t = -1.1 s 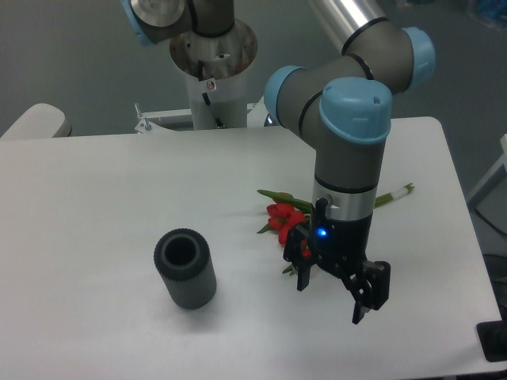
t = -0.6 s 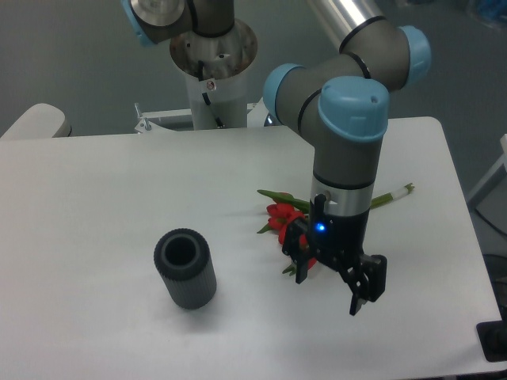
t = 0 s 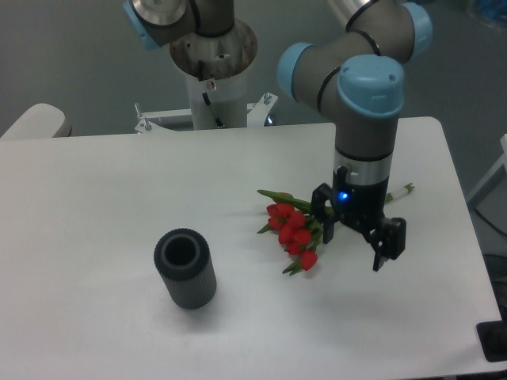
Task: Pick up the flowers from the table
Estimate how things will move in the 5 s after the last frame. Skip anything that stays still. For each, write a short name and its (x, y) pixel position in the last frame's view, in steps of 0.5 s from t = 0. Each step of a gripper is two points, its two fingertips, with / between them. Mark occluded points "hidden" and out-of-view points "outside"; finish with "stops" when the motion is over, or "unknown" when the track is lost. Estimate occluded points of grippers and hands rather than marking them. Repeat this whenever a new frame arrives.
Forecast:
bunch of red tulips: (315, 222) (315, 222) (315, 222) (315, 222) (315, 222) (315, 222) (315, 222) (315, 222) (314, 228) (319, 243) (328, 253)
gripper: (373, 266)/(327, 241) (393, 227)/(354, 203) (373, 220)/(339, 195) (355, 213)/(325, 187) (344, 217)/(316, 190) (338, 222)/(311, 194) (332, 226)/(306, 199) (325, 225)/(312, 212) (324, 226)/(317, 219) (329, 247)/(321, 239) (345, 260)/(332, 252)

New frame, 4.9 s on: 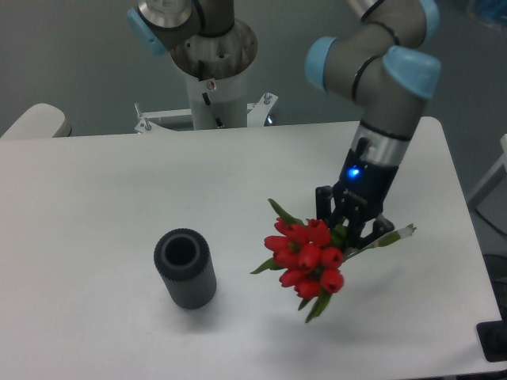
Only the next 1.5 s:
bunch of red tulips: (321, 253) (353, 253) (360, 254) (358, 256)
gripper: (338, 261)/(327, 253) (368, 265)/(352, 257) (363, 266)/(347, 257) (363, 267)/(347, 259)

